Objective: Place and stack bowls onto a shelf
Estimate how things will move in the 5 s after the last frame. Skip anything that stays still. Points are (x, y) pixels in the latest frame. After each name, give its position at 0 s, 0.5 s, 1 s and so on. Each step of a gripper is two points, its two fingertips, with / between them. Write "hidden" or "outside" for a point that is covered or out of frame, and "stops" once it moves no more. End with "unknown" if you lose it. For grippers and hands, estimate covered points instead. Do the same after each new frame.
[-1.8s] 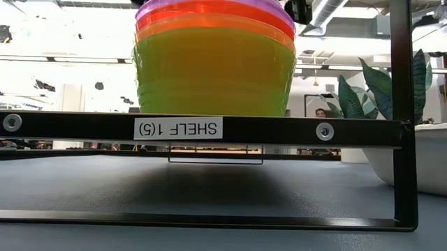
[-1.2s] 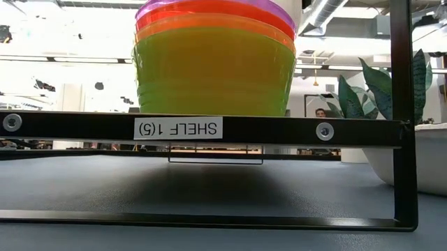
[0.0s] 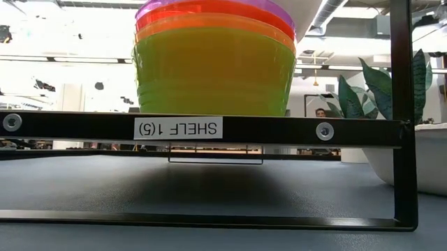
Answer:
white patterned bowl: (265, 8) (253, 17) hidden (291, 74) (326, 101) (329, 129) (329, 145) stops
robot's left gripper: outside (203, 4)/(203, 4) (186, 20)/(186, 20) outside outside outside outside outside stops
robot's right gripper: outside outside outside (270, 28)/(271, 29) (323, 77)/(323, 77) (329, 104)/(327, 103) (311, 84)/(312, 86) outside outside outside outside

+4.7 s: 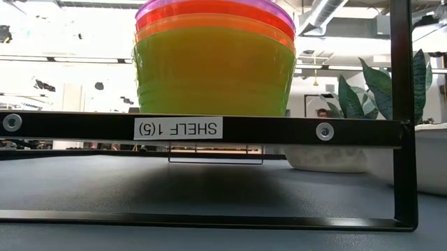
robot's left gripper: outside outside outside outside outside outside outside outside outside outside (129, 24)/(131, 16)
robot's right gripper: outside outside (262, 14)/(262, 14) (251, 43)/(251, 43) (243, 69)/(243, 68) (238, 97)/(239, 92) (244, 90)/(244, 86) (255, 102)/(254, 100) (279, 110)/(273, 104) (280, 56)/(275, 59) (227, 49)/(227, 54)

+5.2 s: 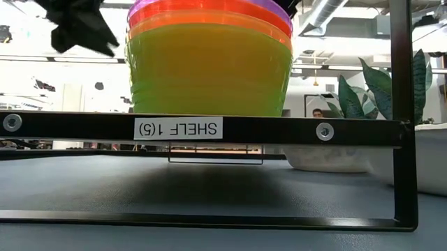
white patterned bowl: (330, 148) (330, 148) (330, 148) (330, 148) (330, 148) (330, 148) (330, 148) (330, 148) (329, 146) (323, 125) (300, 70)
robot's left gripper: (116, 52)/(119, 43) (111, 86)/(112, 84) (125, 104)/(125, 104) (149, 104)/(150, 103) (147, 65)/(147, 64) (141, 26)/(141, 11) (137, 35)/(137, 20) (138, 36)/(138, 21) (137, 37)/(139, 22) (135, 42)/(136, 28) (133, 45)/(134, 32)
robot's right gripper: (228, 54)/(228, 59) (253, 58)/(251, 64) (266, 41)/(263, 49) (273, 41)/(270, 49) (317, 81)/(317, 87) (323, 113)/(323, 117) (312, 124)/(312, 126) (319, 151)/(316, 148) (323, 158)/(322, 155) (314, 111)/(314, 111) (277, 40)/(277, 40)

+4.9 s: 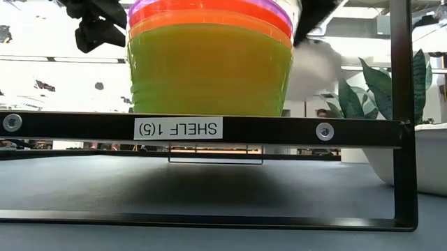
robot's left gripper: (133, 45)/(134, 32) (134, 46)/(136, 33) (132, 49)/(135, 37) (132, 49)/(135, 37) (133, 49)/(135, 37) (132, 49)/(135, 37) (131, 51)/(134, 39) (130, 51)/(133, 40) (127, 54)/(130, 44) stops
robot's right gripper: (290, 53)/(290, 53) (247, 26)/(247, 26) (233, 56)/(232, 56) (230, 71)/(229, 71) (229, 77)/(227, 76) (232, 76)/(226, 73) (221, 39)/(220, 41) (218, 81)/(218, 81) (205, 36)/(205, 36) (213, 76)/(213, 76) (264, 65)/(264, 66)

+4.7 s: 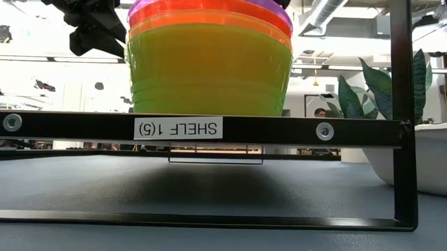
white bowl: (425, 153) (425, 153) (425, 153) (425, 153) (424, 155) (423, 155) (423, 155) (423, 155) (423, 152) (421, 141) (419, 129)
white bowl: (425, 160) (425, 160) (425, 160) (425, 160) (423, 161) (423, 161) (423, 161) (423, 161) (422, 159) (421, 149) (419, 139)
robot's right gripper: (215, 77)/(215, 78) (329, 61)/(328, 64) outside outside outside outside outside outside outside outside outside

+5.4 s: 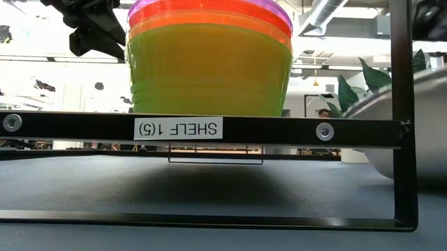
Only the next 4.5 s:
white bowl: (418, 120) (381, 70) (255, 31) hidden hidden hidden hidden hidden hidden hidden
white bowl: (418, 131) (413, 163) (413, 163) (413, 163) (413, 163) (413, 163) (413, 163) (412, 163) (411, 163) (408, 135)
robot's right gripper: outside (387, 26)/(387, 26) (273, 5)/(273, 5) (231, 69)/(231, 69) (224, 91)/(224, 91) (226, 93)/(223, 92) (288, 34)/(284, 47) outside/(440, 73) outside outside

